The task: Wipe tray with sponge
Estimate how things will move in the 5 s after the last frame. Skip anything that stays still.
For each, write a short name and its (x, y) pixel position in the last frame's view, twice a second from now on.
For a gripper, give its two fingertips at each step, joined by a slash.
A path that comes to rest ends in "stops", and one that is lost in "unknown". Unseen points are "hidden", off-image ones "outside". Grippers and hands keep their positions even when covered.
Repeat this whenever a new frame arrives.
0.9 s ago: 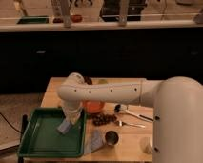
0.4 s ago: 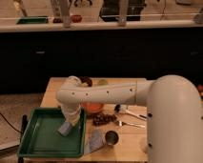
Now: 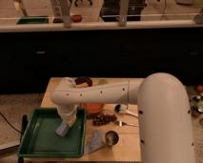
blue-gray sponge: (63, 129) (62, 129) (62, 130) (61, 132) (56, 135) (55, 142) (61, 143) (66, 135) (62, 131) (52, 135) (52, 142)
robot gripper: (64, 123)/(70, 127) (63, 124)/(70, 128) (63, 125)/(70, 129) (62, 126)/(69, 130) (57, 129)/(64, 132) (56, 135)/(63, 138) (61, 135)/(68, 138) (66, 128)/(73, 131) (62, 125)/(69, 128) (53, 129)/(60, 131) (52, 135)/(59, 137)

